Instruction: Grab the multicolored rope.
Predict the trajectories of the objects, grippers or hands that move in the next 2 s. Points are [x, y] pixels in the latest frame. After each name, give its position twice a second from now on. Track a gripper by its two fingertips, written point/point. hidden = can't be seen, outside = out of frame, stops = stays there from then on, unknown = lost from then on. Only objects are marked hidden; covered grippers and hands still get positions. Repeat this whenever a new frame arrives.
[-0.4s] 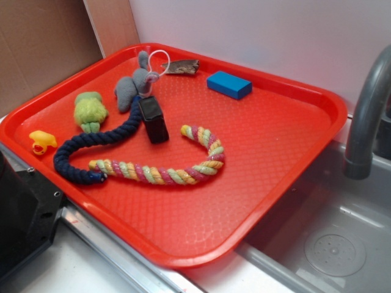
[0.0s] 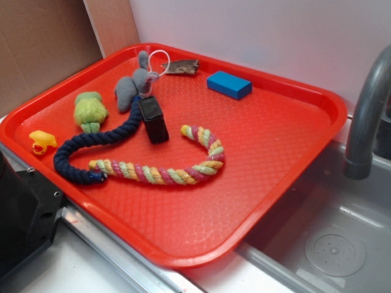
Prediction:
black robot gripper: outside [101, 160]/[98, 132] [142, 183]/[138, 153] [172, 196]/[169, 167] [175, 193]/[173, 171]

